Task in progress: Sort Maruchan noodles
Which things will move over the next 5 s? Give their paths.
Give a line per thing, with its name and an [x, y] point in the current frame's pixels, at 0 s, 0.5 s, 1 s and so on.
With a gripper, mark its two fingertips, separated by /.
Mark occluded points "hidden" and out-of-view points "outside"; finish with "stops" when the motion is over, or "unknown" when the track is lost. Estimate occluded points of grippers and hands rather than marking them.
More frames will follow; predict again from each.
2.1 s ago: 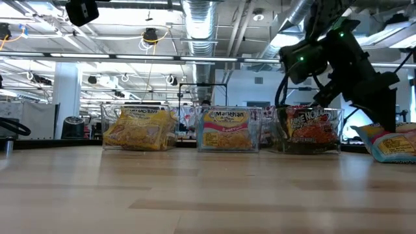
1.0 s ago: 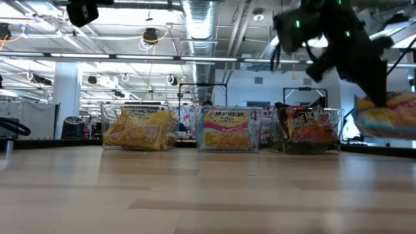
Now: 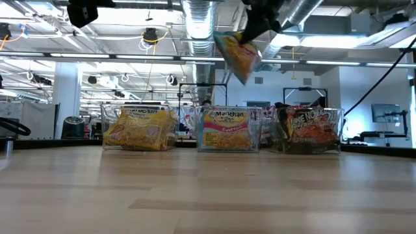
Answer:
Maruchan beef ramen packet: [238, 56] [231, 79] [231, 99] [230, 119] [229, 124] stops
robot's left gripper: [116, 4]/outside [117, 5]/outside [117, 6]/outside [117, 6]/outside [116, 6]/outside [116, 6]/outside [117, 6]/outside [116, 6]/outside [115, 4]/outside outside [93, 9]/[90, 4]
robot's right gripper: [242, 43]/[242, 43] [232, 64]/[232, 64] [233, 95]/[233, 95] [227, 108]/[229, 107] [224, 85]/[228, 86] [220, 97]/[225, 99] [208, 94]/[212, 97] [200, 89]/[205, 94] [196, 44]/[199, 51] outside/[204, 3] outside

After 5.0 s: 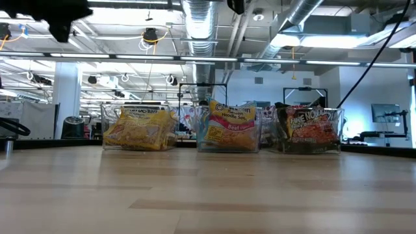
robot's left gripper: [93, 9]/[90, 4] [106, 49]/[104, 45] [108, 67]/[105, 63] [108, 77]/[106, 73] stops
robot's right gripper: outside outside outside outside outside [331, 15]/[322, 25] [333, 39]/[325, 48] [338, 47]/[329, 55] [335, 66]/[328, 74] stops

